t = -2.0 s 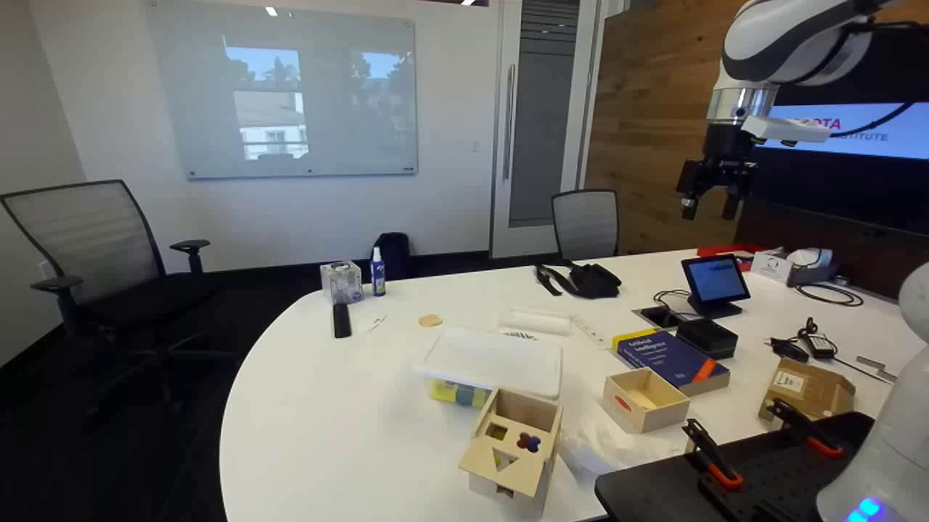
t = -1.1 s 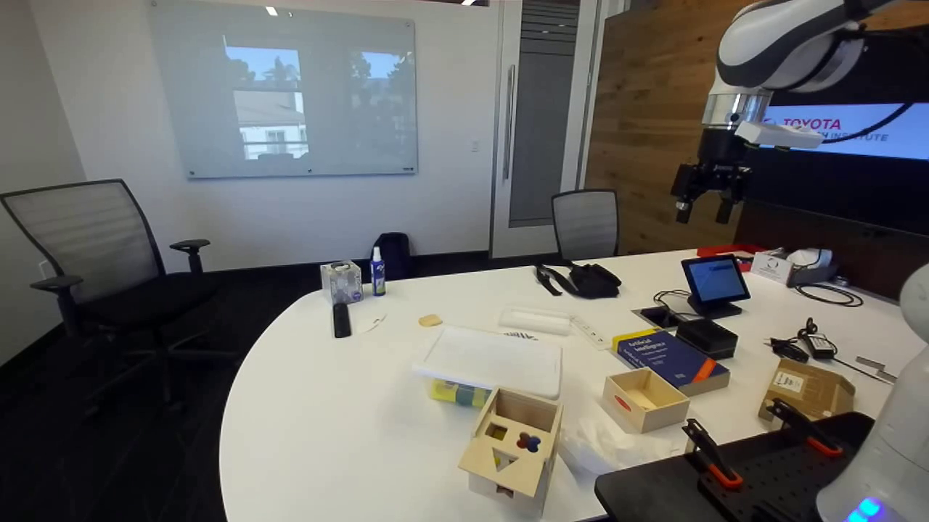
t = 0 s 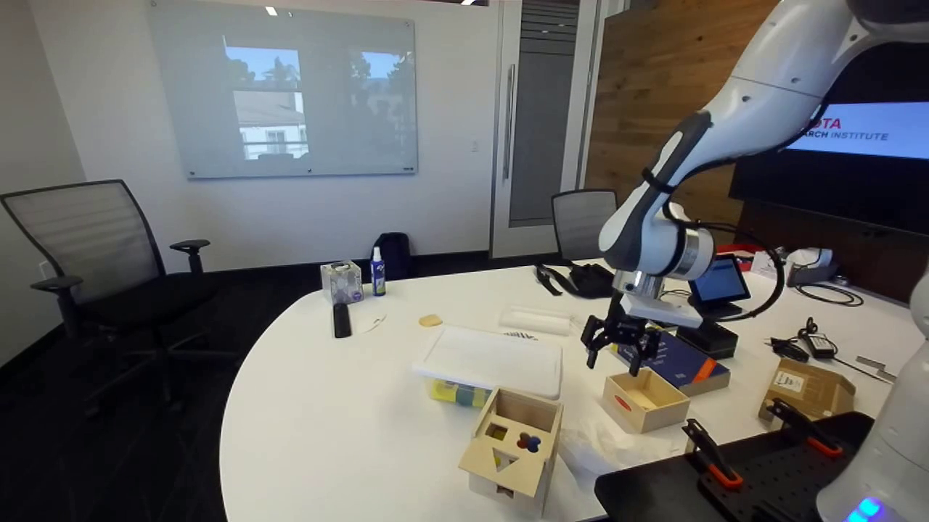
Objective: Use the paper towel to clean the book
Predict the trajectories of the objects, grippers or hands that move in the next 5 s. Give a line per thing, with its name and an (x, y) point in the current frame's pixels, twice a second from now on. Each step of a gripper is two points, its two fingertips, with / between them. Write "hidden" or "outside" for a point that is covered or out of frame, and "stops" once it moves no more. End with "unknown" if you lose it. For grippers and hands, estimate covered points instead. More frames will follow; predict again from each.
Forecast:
white paper towel: (611, 441) (611, 441) (611, 441) (611, 441) (611, 444) (613, 434) (610, 378) (633, 297) (653, 265) (665, 284) (673, 315)
gripper: (631, 372)/(592, 366) (624, 409)/(582, 396) (619, 424)/(579, 409) (609, 436)/(580, 423) (596, 435)/(590, 432) (597, 410)/(596, 410) (602, 347)/(602, 347) (629, 265)/(628, 265) (658, 231)/(658, 230) (658, 255)/(658, 255) (677, 297)/(677, 297)

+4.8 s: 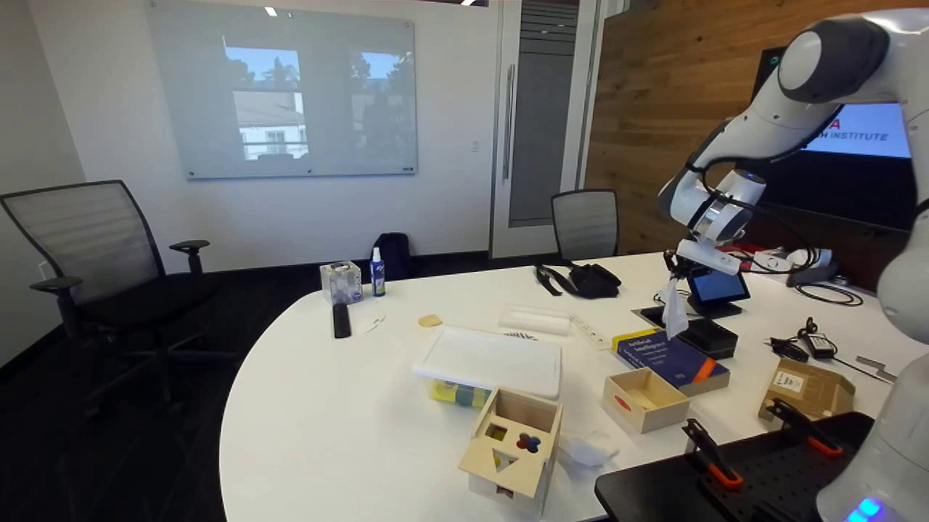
white paper towel: (674, 309) (671, 324) (669, 340) (666, 343) (662, 343) (675, 345) (683, 349) (677, 353) (673, 356) (685, 356) (693, 360)
gripper: (674, 282)/(673, 281) (668, 311)/(668, 311) (646, 328)/(646, 328) (636, 344)/(635, 344) (633, 335)/(633, 335) (659, 332)/(658, 332) (664, 340)/(664, 339) (649, 347)/(649, 347) (643, 347)/(642, 347) (665, 343)/(664, 343) (686, 348)/(685, 348)

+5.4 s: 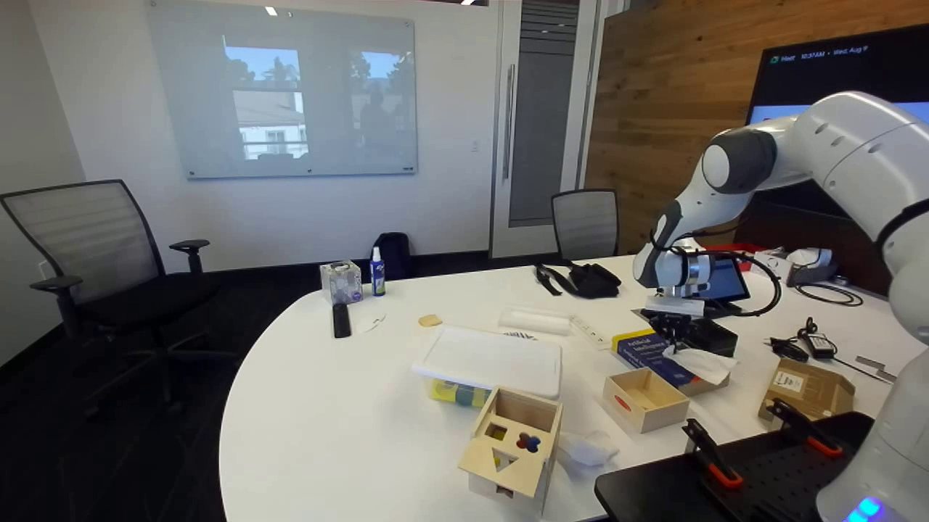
white paper towel: (700, 364) (698, 365) (696, 367) (712, 374) (714, 378) (700, 377) (688, 377) (661, 368) (649, 378) (629, 403) (613, 426)
gripper: (674, 351)/(673, 351) (654, 356)/(653, 356) (663, 353)/(663, 353) (698, 357)/(697, 357) (690, 362)/(690, 362) (667, 364)/(667, 364) (654, 366)/(654, 366) (632, 354)/(632, 354) (621, 368)/(620, 368) (601, 398)/(601, 398) (579, 409)/(578, 409)

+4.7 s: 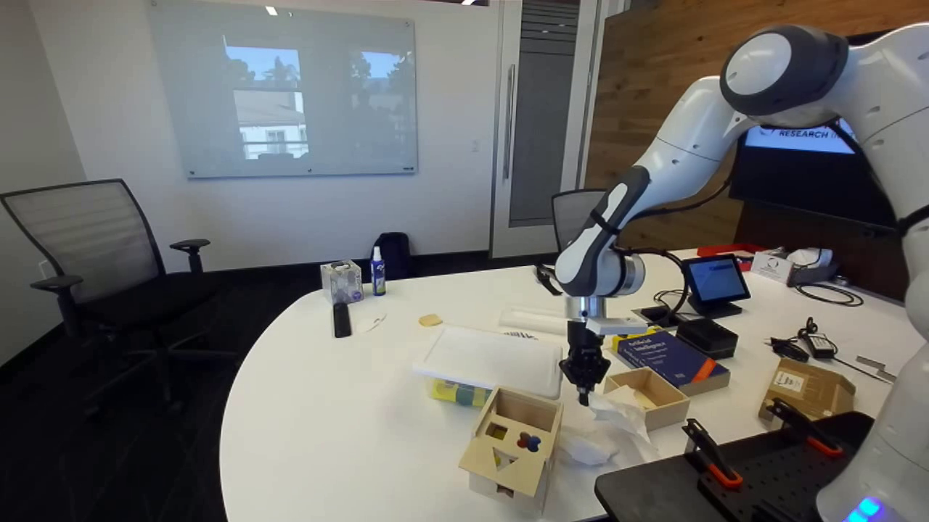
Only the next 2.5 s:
white paper towel: (618, 415) (607, 436) (604, 441) stops
gripper: (586, 404)/(585, 404) (578, 414)/(578, 414) (572, 413)/(571, 413) (577, 407)/(562, 408) (586, 391)/(560, 391) (601, 347)/(569, 346)

